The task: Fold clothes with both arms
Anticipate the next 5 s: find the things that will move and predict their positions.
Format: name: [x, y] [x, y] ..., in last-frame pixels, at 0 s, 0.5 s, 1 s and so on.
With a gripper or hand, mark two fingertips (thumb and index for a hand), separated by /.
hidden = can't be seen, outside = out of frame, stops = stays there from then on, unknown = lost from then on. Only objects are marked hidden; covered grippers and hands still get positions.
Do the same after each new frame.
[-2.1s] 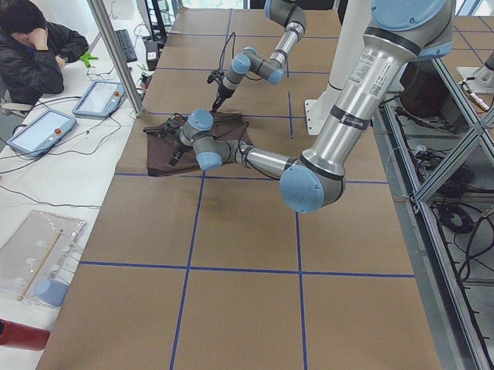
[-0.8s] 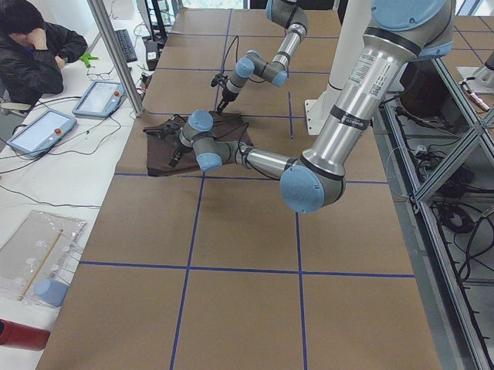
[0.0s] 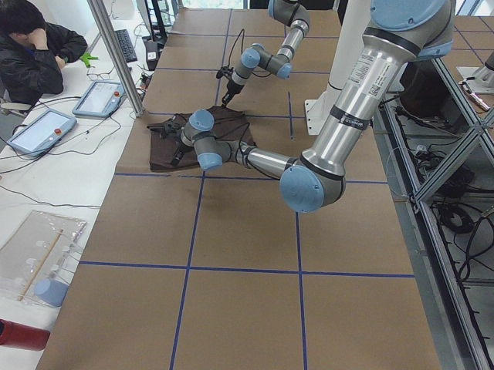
dark brown shirt: [200, 139] [218, 123] [226, 118] [232, 114] stops
robot's right gripper: [224, 107]/[224, 107] [242, 97]/[242, 97] [252, 91]/[252, 91] [257, 91]/[258, 87] [269, 97]/[267, 88] [275, 100]/[271, 90] [273, 99]/[270, 94] [272, 98]/[270, 94] [272, 98]/[270, 95] [270, 95]/[270, 95] [267, 92]/[267, 92]

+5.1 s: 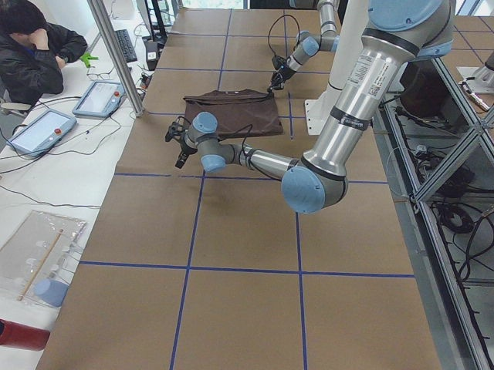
robot's left gripper: [178, 165]/[186, 150] [178, 165]/[186, 150] [179, 165]/[187, 149] [186, 152]/[194, 136] [222, 134]/[226, 117] [267, 128]/[265, 112] [288, 130]/[284, 119] [288, 130]/[284, 120] [282, 131]/[278, 120] stops
robot's right gripper: [268, 92]/[268, 92] [272, 88]/[272, 88] [274, 89]/[274, 88] [269, 83]/[270, 78] [263, 75]/[264, 71] [258, 73]/[262, 69] stops

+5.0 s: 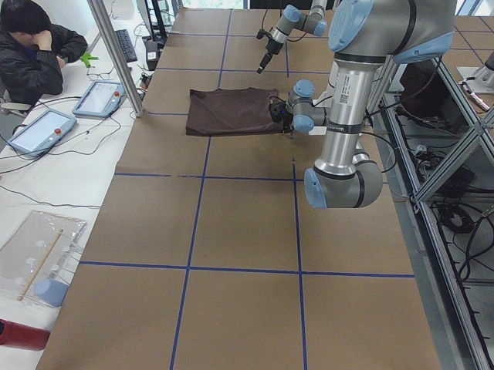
dark brown shirt: [235, 112] [235, 112] [235, 112] [235, 112] [235, 112] [235, 112] [235, 112] [235, 112] [235, 112] [242, 109] [252, 106]
hand on the left: [37, 41]/[34, 35] [38, 41]/[35, 35] [38, 41]/[36, 35] [39, 41]/[36, 35] [38, 42]/[36, 36] [36, 40]/[33, 34] [33, 37]/[30, 31] [31, 34]/[27, 28] [32, 31]/[28, 25] stops
hand on the right: [59, 62]/[61, 68] [60, 63]/[61, 68] [60, 63]/[61, 69] [60, 63]/[61, 69] [60, 63]/[61, 69] [61, 65]/[61, 71] [62, 67]/[62, 74] [62, 70]/[62, 77] stops
robot's left gripper: [282, 132]/[279, 122] [282, 131]/[279, 121] [280, 127]/[279, 125] [280, 125]/[279, 124] [280, 124]/[279, 124] [280, 124]/[280, 123] [280, 124]/[280, 123] [280, 124]/[279, 123] [280, 124]/[279, 123] [281, 113]/[281, 113] [292, 90]/[292, 90]
robot's right gripper: [258, 74]/[261, 70] [258, 74]/[261, 70] [258, 74]/[261, 71] [256, 79]/[262, 76] [262, 91]/[271, 87] [265, 97]/[273, 92] [268, 99]/[276, 93] [268, 99]/[274, 94] [269, 97]/[270, 96] [269, 91]/[269, 91] [279, 69]/[279, 69]

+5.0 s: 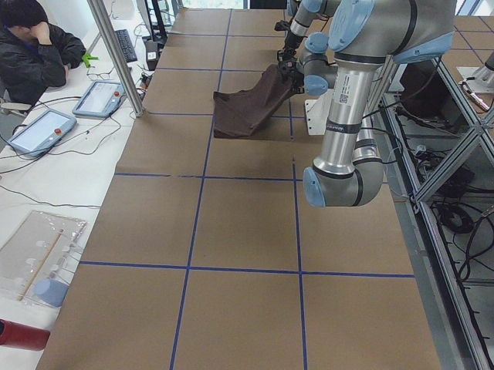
dark brown shirt: [252, 106] [250, 108] [248, 110] [246, 112] stops
robot's left gripper: [292, 91]/[292, 90] [282, 94]/[282, 93] [254, 100]/[254, 99] [235, 111]/[234, 110] [231, 119]/[231, 118] [231, 124]/[231, 117] [232, 124]/[233, 109] stops
robot's right gripper: [278, 70]/[279, 70] [274, 73]/[275, 73] [253, 82]/[254, 81] [243, 87]/[244, 87] [238, 96]/[238, 96] [234, 97]/[238, 95] [242, 101]/[247, 94] [251, 110]/[252, 99] [248, 110]/[249, 98] [236, 105]/[238, 93] [211, 95]/[215, 82]

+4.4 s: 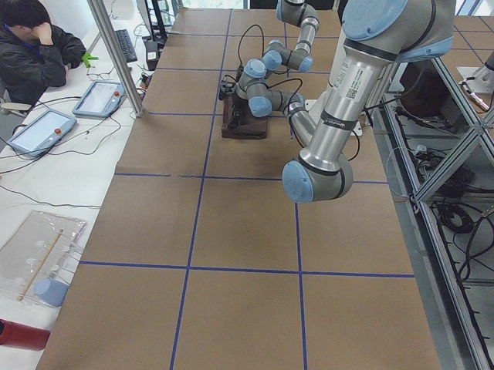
robot's right gripper: [239, 106]/[240, 94] [214, 97]/[218, 84] [203, 89]/[207, 77] [212, 100]/[216, 90] [218, 104]/[221, 96] [221, 104]/[223, 97] [223, 105]/[225, 99] [224, 102]/[224, 102] [219, 98]/[219, 98] [214, 95]/[215, 95] [207, 91]/[211, 83]

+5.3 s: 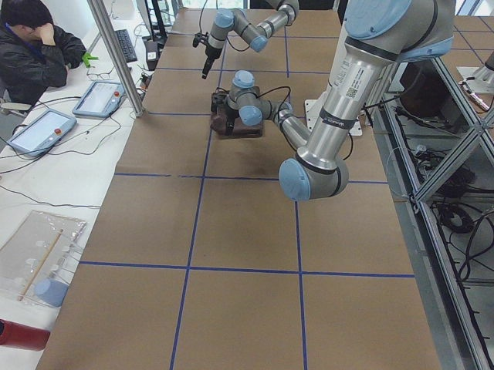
robot's left gripper: [227, 134]/[229, 120] [221, 139]/[223, 125] [219, 138]/[220, 124] [214, 142]/[214, 129] [210, 147]/[211, 134] [205, 137]/[208, 123] [215, 134]/[221, 119] [206, 169]/[216, 152] [206, 222]/[215, 201] [222, 263]/[230, 236] [234, 275]/[240, 247]
robot's right gripper: [204, 80]/[209, 71] [209, 70]/[212, 61] [209, 70]/[213, 61] [210, 70]/[213, 61] [211, 71]/[214, 62] [212, 68]/[215, 59] [211, 45]/[212, 36] [221, 19]/[220, 11] [241, 16]/[242, 9] [245, 15]/[247, 8] [247, 15]/[249, 8]

